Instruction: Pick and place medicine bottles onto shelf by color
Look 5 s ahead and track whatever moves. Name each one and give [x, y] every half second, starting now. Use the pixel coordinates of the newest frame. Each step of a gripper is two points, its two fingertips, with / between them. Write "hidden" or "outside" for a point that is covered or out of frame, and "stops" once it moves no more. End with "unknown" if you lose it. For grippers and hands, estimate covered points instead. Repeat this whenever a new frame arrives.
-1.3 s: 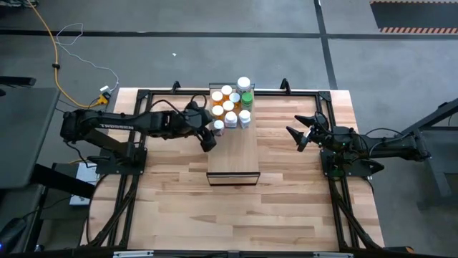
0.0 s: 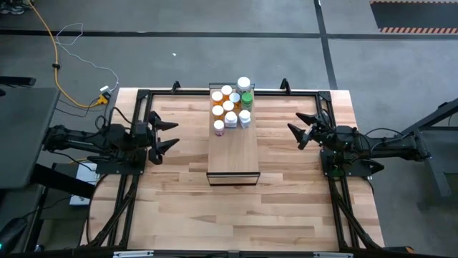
robot's left gripper: [178, 125]/[179, 139] [178, 122]/[180, 135] [178, 124]/[180, 136] [178, 124]/[180, 136] [178, 123]/[180, 136] [178, 123]/[180, 136] [178, 123]/[180, 136] [178, 123]/[180, 136] [178, 123]/[180, 136] [176, 130]/[177, 137] [179, 140]/[179, 140]
robot's right gripper: [288, 123]/[295, 114] [287, 124]/[294, 115] [287, 125]/[294, 115] [287, 125]/[294, 116] [292, 120]/[292, 120] [298, 123]/[298, 123] [293, 128]/[293, 128] [288, 140]/[288, 140] stops

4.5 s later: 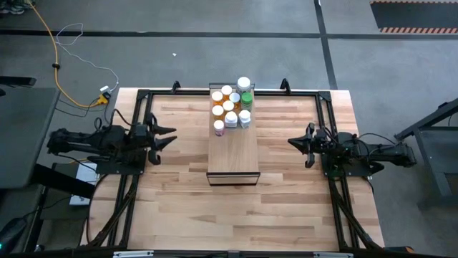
robot's left gripper: [176, 130]/[177, 137] [179, 140]/[179, 140] [181, 146]/[181, 146] [181, 146]/[181, 146] [180, 149]/[180, 150] [178, 158]/[178, 158] stops

